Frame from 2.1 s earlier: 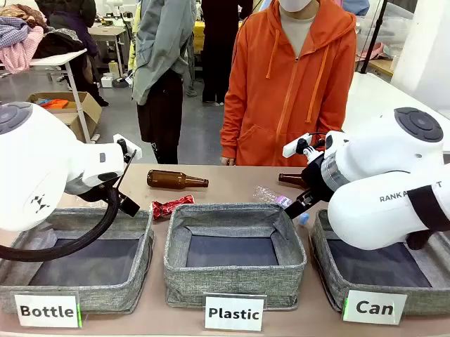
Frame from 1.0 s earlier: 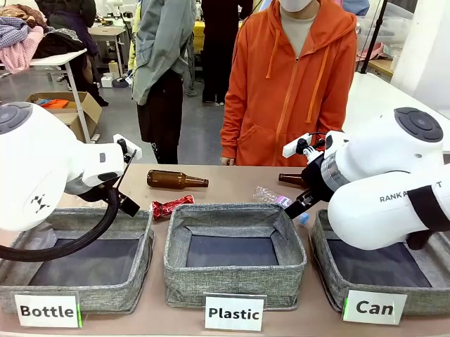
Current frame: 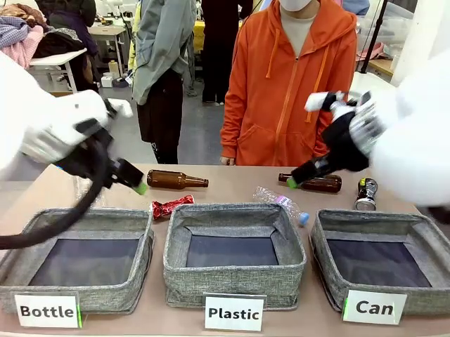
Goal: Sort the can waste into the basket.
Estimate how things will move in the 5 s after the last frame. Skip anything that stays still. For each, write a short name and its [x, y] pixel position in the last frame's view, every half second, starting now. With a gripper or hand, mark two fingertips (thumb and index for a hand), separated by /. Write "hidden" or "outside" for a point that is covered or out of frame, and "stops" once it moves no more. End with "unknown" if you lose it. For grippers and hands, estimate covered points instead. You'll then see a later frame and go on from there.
amber glass bottle: [176, 180] [176, 180] [176, 180] [176, 180] [176, 180] [176, 179] [176, 179] [150, 188] [113, 212] [107, 255] [102, 254]
hand on the left: [232, 166]/[227, 168] [233, 165]/[228, 168] [233, 165]/[228, 168] [231, 164]/[226, 166] [230, 162]/[225, 164] [204, 168]/[200, 173] [179, 173]/[174, 181] [151, 184]/[136, 189] [127, 205]/[98, 205] [128, 227]/[101, 232] [151, 157]/[141, 163]
hand on the right: outside outside outside outside outside outside outside outside [289, 165]/[293, 168] [287, 164]/[290, 167] [300, 167]/[304, 169]
robot's left gripper: [145, 194]/[115, 186] outside outside outside outside [4, 133]/outside [112, 176]/[95, 163] [79, 167]/[72, 152] outside outside outside
robot's right gripper: [318, 177]/[289, 186] [428, 134]/[402, 116] outside outside outside stops

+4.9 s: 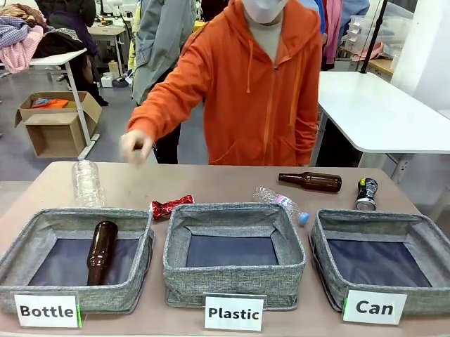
amber glass bottle: [101, 254] [106, 254] [110, 254] stops
large clear plastic bottle: [88, 185] [88, 185] [88, 185] [88, 185] [88, 185] [88, 185] [88, 185] [87, 184] [112, 157] [229, 191] [238, 243]
hand on the left: [144, 157]/[134, 163] [176, 160]/[168, 165] [209, 164]/[203, 167] [218, 165]/[213, 168] [218, 165]/[213, 168] [200, 144]/[195, 145] [115, 165]/[86, 161] [103, 183]/[69, 180] [129, 154]/[87, 154] [217, 183]/[194, 199] [240, 224]/[230, 241]
robot's left gripper: outside outside [65, 165]/[68, 145] [138, 210]/[139, 185] [138, 202]/[139, 176] [168, 194]/[165, 169] [149, 174]/[151, 153] outside/[9, 138] outside outside [101, 158]/[105, 149]

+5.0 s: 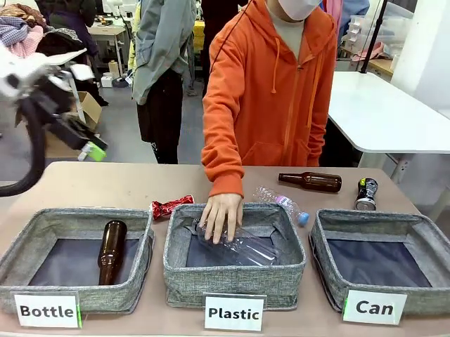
dark brown glass bottle: [311, 182] [311, 182] [311, 182] [311, 182] [311, 182] [311, 182] [311, 182] [311, 182] [297, 165] [258, 140] [205, 142]
crushed red can: [172, 207] [172, 207] [172, 207] [172, 207] [173, 207] [172, 206] [170, 198] [160, 173] [133, 158] [113, 159] [117, 136]
hand on the left: [240, 224]/[230, 241] [251, 141]/[244, 145] [230, 166]/[225, 169] [222, 165]/[218, 168] [221, 165]/[216, 168] [223, 165]/[218, 168] [228, 165]/[223, 168] [231, 164]/[226, 166] [248, 148]/[243, 156] [245, 125]/[243, 143] [189, 125]/[187, 144]
hand on the right: outside outside outside outside outside outside [305, 164]/[309, 168] [314, 163]/[317, 174] [305, 156]/[307, 172] [279, 134]/[276, 151] [260, 134]/[256, 150]
robot's left gripper: [101, 158]/[105, 149] [126, 174]/[127, 162] [149, 190]/[147, 175] [166, 210]/[167, 190] [172, 219]/[174, 197] [175, 216]/[175, 209] [174, 210]/[174, 210] [167, 179]/[166, 173] [140, 175]/[141, 168] [132, 181]/[132, 180] [184, 174]/[184, 174]

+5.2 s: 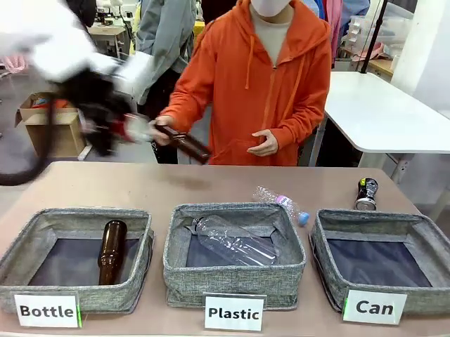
dark brown glass bottle: [184, 143] [147, 184] [111, 224] [83, 257] stops
small plastic bottle with blue cap: [281, 204] [281, 204] [281, 204] [281, 204] [281, 204] [281, 204] [281, 204] [281, 204] [281, 204] [272, 194] [264, 184]
crushed red can: [118, 127] hidden hidden hidden [123, 133] [265, 164] [355, 207] [382, 219] [385, 222] [376, 238] [367, 255]
hand on the left: [166, 125]/[165, 144] [154, 134]/[148, 148] [141, 143]/[131, 151] [152, 151]/[140, 156] [219, 159]/[214, 164] [223, 165]/[218, 168] [221, 166]/[216, 169] [225, 164]/[220, 168] [237, 159]/[231, 164] [242, 163]/[234, 169] [248, 167]/[237, 175]
hand on the right: [252, 135]/[247, 150] [253, 135]/[249, 150] [254, 135]/[250, 150] [259, 134]/[255, 148] [270, 131]/[266, 140] [266, 129]/[264, 136] outside [258, 137]/[258, 144] [266, 139]/[265, 145] [267, 138]/[266, 144] [268, 136]/[267, 142]
robot's left gripper: [145, 153]/[145, 153] outside outside outside [146, 141]/[146, 141] [279, 179]/[279, 179] [361, 227]/[361, 227] [390, 239]/[390, 238] [385, 240]/[388, 228] [386, 244]/[394, 217] [385, 236]/[394, 207]

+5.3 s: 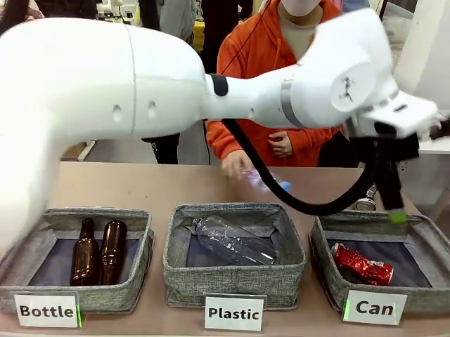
small plastic bottle with blue cap: [259, 178] [230, 210] [201, 241] [195, 248] stops
hand on the left: [251, 170]/[238, 178] [242, 158]/[231, 166] [233, 146]/[224, 154] [228, 165]/[223, 167] [223, 167]/[218, 170] [221, 166]/[217, 169] [224, 168]/[219, 171] outside outside outside outside
hand on the right: [269, 136]/[268, 142] [268, 136]/[267, 142] [267, 137]/[265, 143] [259, 134]/[257, 140] [255, 135]/[253, 141] [252, 131]/[251, 137] [257, 133]/[256, 138] outside outside outside outside
robot's left gripper: [398, 219]/[395, 191] [396, 178]/[371, 159] [394, 193]/[368, 171] [379, 194]/[356, 174] [304, 165]/[284, 153] [159, 132]/[156, 144] [2, 128]/[20, 154] [45, 140]/[55, 161] [41, 139]/[51, 160] stops
robot's right gripper: outside outside outside outside outside [428, 193]/[432, 156] [381, 184]/[398, 147] [383, 184]/[400, 146] [383, 184]/[401, 146] [379, 204]/[391, 171] [375, 204]/[356, 198]

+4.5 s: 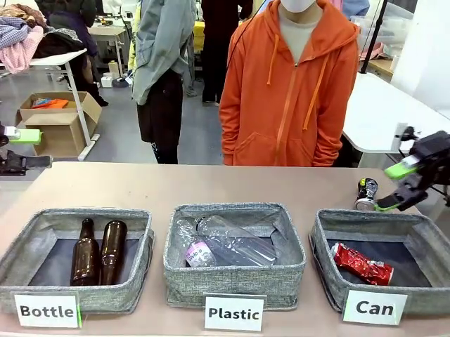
robot's right gripper: [379, 204]/[391, 171] [375, 204]/[356, 198] [408, 187]/[373, 180] [404, 190]/[370, 184] [406, 180]/[373, 173] [398, 189]/[368, 177] [392, 199]/[363, 186] [384, 211]/[355, 197] [375, 216]/[353, 206] [363, 213]/[357, 210] [362, 214]/[357, 212]

